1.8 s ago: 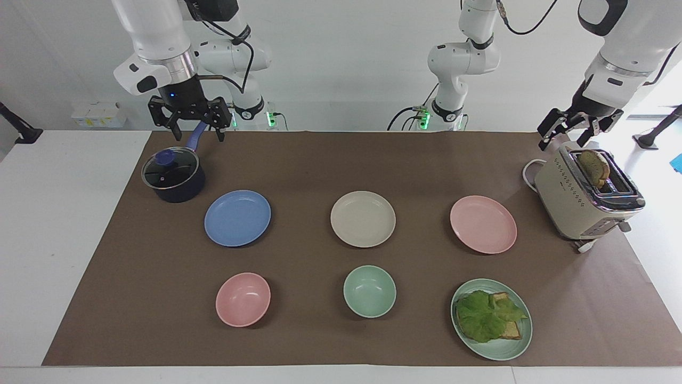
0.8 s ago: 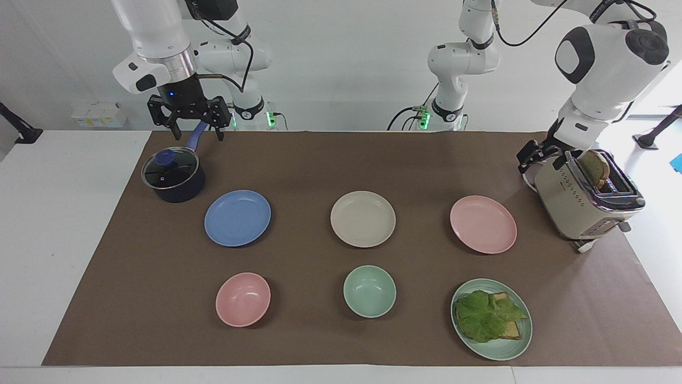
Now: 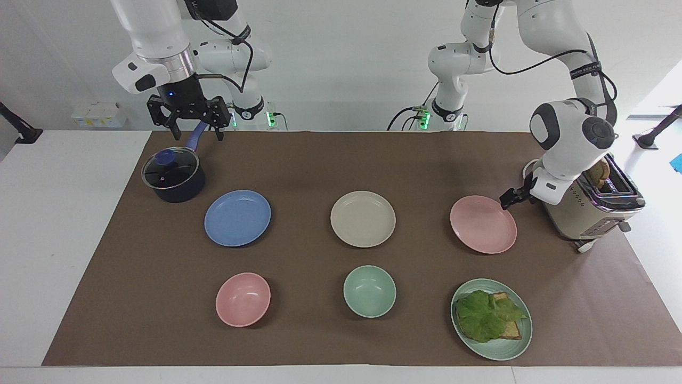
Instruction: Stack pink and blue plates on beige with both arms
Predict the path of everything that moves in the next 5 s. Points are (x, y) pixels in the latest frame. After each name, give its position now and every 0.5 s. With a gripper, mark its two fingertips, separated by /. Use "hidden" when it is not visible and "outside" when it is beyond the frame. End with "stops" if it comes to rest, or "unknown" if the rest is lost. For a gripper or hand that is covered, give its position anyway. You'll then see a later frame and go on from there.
pink plate: (484, 224) (484, 224) (483, 224) (478, 216) (452, 205) (395, 204) (367, 212) (364, 217) stops
robot's left gripper: (506, 207)/(531, 201) (493, 215)/(517, 209) (498, 213)/(507, 211) (507, 205)/(508, 205) (487, 193)/(489, 193) (416, 192)/(417, 192) (396, 204)/(397, 204) (390, 205)/(405, 204) (427, 211)/(455, 209) (495, 195)/(530, 193) (514, 168)/(552, 167)
robot's right gripper: (180, 137)/(219, 138) (180, 137)/(219, 138) (180, 137)/(219, 138) (180, 137)/(219, 138) (180, 137)/(219, 138) (180, 137)/(219, 138) (180, 136)/(219, 137) (181, 136)/(220, 137) (181, 136)/(220, 137) (181, 138)/(220, 139) (186, 165)/(222, 166)

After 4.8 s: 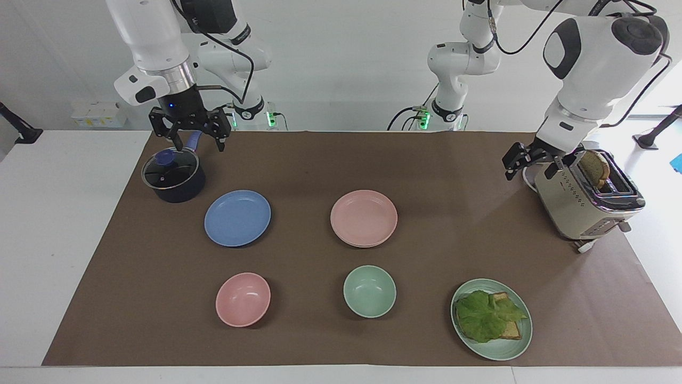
blue plate: (238, 218) (238, 218) (238, 218) (238, 218) (238, 218) (238, 218) (244, 221) (262, 216) (320, 209) (355, 207) (362, 212)
robot's right gripper: (182, 149)/(220, 149) (190, 193)/(224, 193) (187, 229)/(218, 228) (187, 233)/(218, 231) (187, 238)/(215, 236) (204, 230)/(215, 227) (211, 228)/(212, 228) (220, 221)/(221, 220) (281, 212)/(283, 212) (321, 207)/(322, 207) (328, 213)/(329, 213)

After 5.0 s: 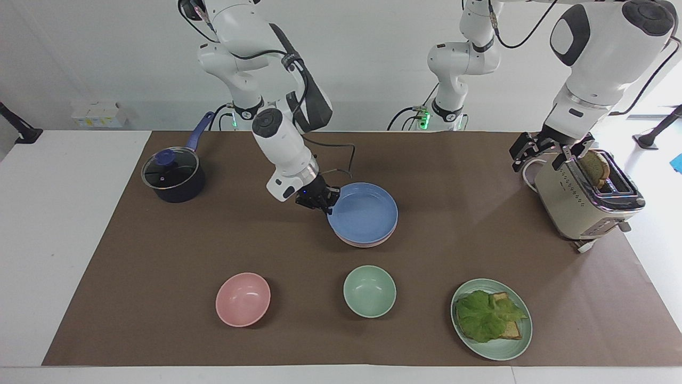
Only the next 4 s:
robot's right gripper: (328, 213)/(329, 213) (329, 213)/(330, 213) (336, 215)/(338, 215) (325, 218)/(342, 215) (258, 200)/(289, 198) (192, 159)/(227, 162) (165, 134)/(205, 140) stops

